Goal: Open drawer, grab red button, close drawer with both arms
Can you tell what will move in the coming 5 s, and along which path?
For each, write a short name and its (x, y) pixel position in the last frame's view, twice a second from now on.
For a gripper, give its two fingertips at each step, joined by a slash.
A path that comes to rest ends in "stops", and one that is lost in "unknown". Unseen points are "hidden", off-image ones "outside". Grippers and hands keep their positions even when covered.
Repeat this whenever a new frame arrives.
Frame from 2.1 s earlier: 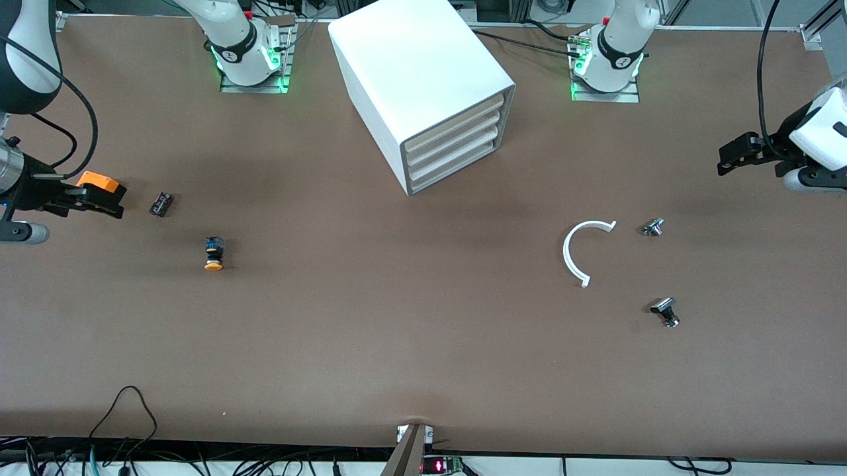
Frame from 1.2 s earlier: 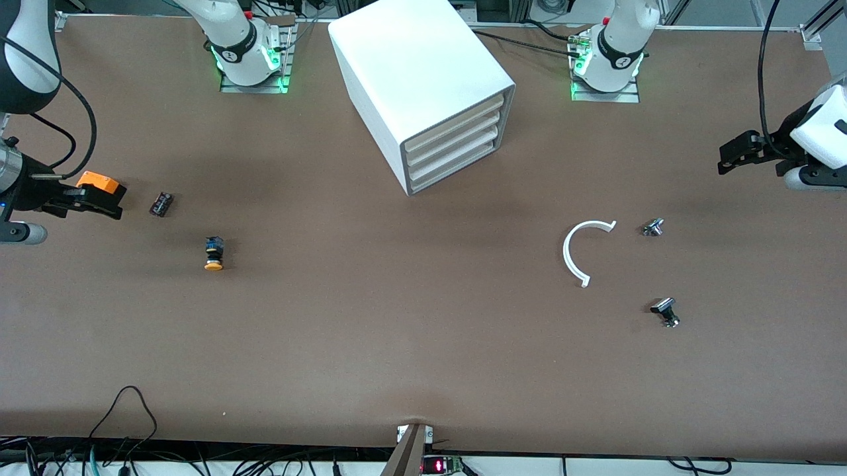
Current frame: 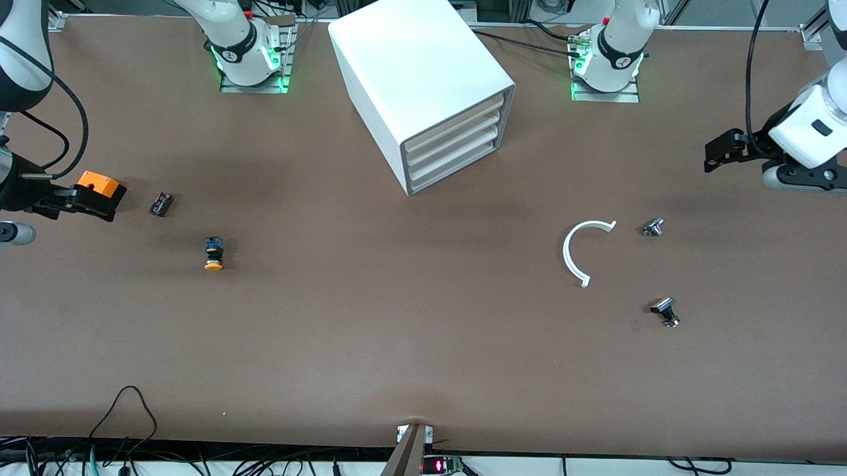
white drawer: (431, 99) (431, 99) (431, 99) (431, 99) (431, 99) (431, 99) (431, 99) (439, 110) (470, 155) (476, 166) (476, 170)
red push button: hidden hidden hidden hidden hidden hidden hidden hidden (475, 172) (481, 184) (480, 189)
robot's left gripper: (707, 167)/(760, 171) (708, 170)/(761, 174) (655, 188)/(698, 193) (564, 184)/(591, 186) (509, 150)/(529, 157) (471, 127)/(489, 138) (471, 122)/(480, 127) (478, 132)/(481, 135) (517, 176)/(519, 178) (525, 194)/(539, 201) (587, 236)/(609, 245)
robot's right gripper: (59, 215)/(110, 217) (63, 215)/(113, 217) (72, 219)/(122, 221) (101, 224)/(149, 224) (173, 251)/(217, 245) (224, 262)/(265, 250) (244, 271)/(284, 253) (295, 263)/(323, 227) (301, 259)/(324, 219) (330, 256)/(351, 214) (384, 249)/(399, 207)

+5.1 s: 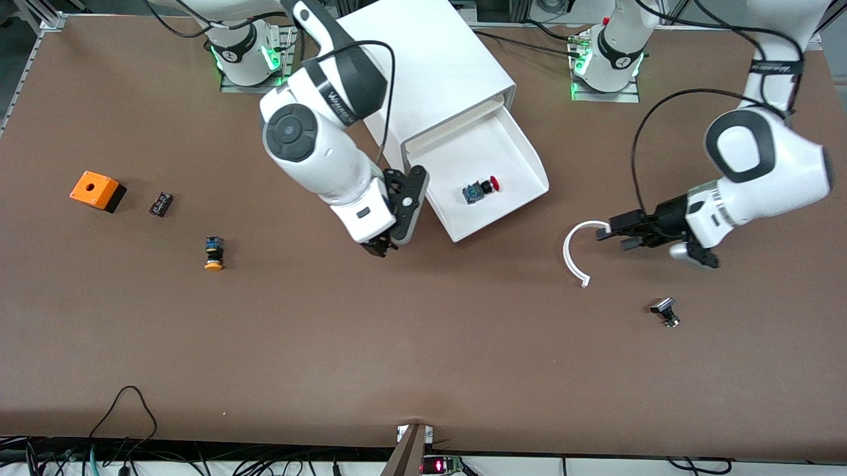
red push button: (480, 189) (480, 189) (480, 189) (480, 189) (480, 189) (480, 189) (480, 189) (484, 190) (454, 213) (416, 240) (376, 267)
robot's left gripper: (595, 237)/(618, 246) (694, 203)/(732, 219) (725, 182)/(779, 186) (726, 181)/(778, 178) (727, 181)/(778, 178) (726, 180)/(777, 176) (726, 175)/(778, 172) (725, 174)/(777, 171) (722, 174)/(772, 171) (717, 174)/(769, 172) (712, 178)/(762, 176)
robot's right gripper: (391, 247)/(405, 206) (445, 218)/(451, 178) (473, 199)/(469, 164) (468, 206)/(464, 172) (471, 206)/(467, 173) (470, 209)/(466, 176) (474, 207)/(470, 184) (475, 203)/(473, 189) (482, 201)/(482, 187) (445, 225)/(452, 209) (353, 270)/(368, 256)

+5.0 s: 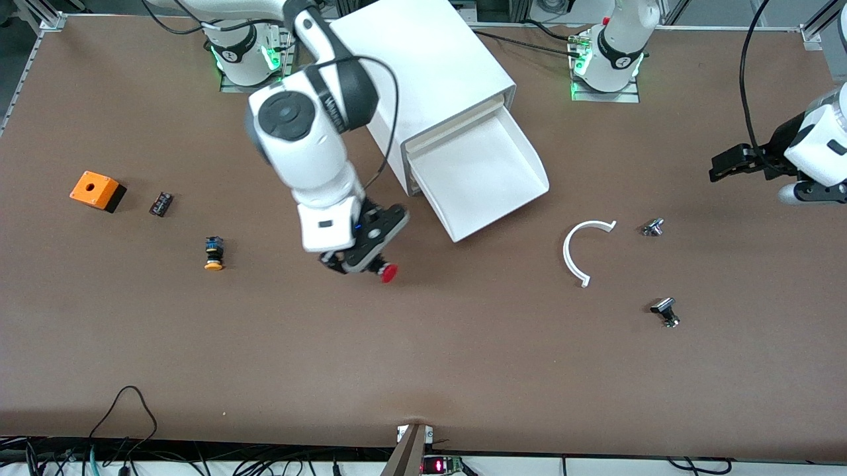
white drawer: (476, 171) (476, 171) (476, 171) (474, 167) (468, 158) (451, 131) (434, 104) stops
red push button: (379, 267) (310, 266) (275, 264) (259, 266) stops
robot's left gripper: (712, 177)/(762, 176) (687, 193)/(733, 192) (639, 206)/(683, 196) (549, 231)/(583, 215) (502, 227)/(531, 209) (464, 184)/(494, 170) (448, 159)/(480, 147) (452, 160)/(484, 148) (532, 218)/(559, 198) (639, 211)/(679, 203) (701, 172)/(757, 169)
robot's right gripper: (356, 270)/(371, 256) (297, 255)/(314, 249) (272, 251)/(289, 249) (251, 256)/(267, 254) (241, 258)/(263, 255) (220, 258)/(258, 252) (185, 248)/(227, 243) (131, 233)/(179, 231) (99, 227)/(147, 226) (95, 221)/(143, 220) (87, 217)/(137, 218)

